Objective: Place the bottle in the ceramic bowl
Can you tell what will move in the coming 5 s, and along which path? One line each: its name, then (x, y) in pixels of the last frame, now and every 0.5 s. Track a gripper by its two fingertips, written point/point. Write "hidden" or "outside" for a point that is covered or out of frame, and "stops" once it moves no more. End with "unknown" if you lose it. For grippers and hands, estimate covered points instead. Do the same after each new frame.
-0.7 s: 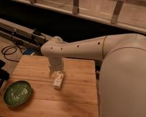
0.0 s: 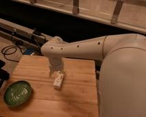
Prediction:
robot's right gripper: (52, 77)/(66, 75) (51, 77)/(66, 75) (51, 77)/(66, 75) (51, 77)/(66, 75) (52, 75)/(66, 73) (52, 75)/(66, 73) (52, 74)/(65, 73) (52, 74)/(65, 73) (51, 76)/(63, 74) stops

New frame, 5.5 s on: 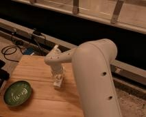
small white bottle: (59, 80) (58, 80) (56, 79) (48, 76) (40, 80) (33, 82) (26, 83) (16, 88) (15, 89) (16, 89) (18, 90)
robot's right gripper: (53, 79)/(65, 76) (55, 81)/(64, 79) (57, 78)/(59, 77) (49, 74)/(50, 74) (36, 78)/(37, 78) (36, 78)/(37, 78) (25, 81)/(26, 81) (10, 89)/(12, 88) (7, 93)/(16, 83) (4, 96)/(18, 80) (4, 96)/(18, 80)

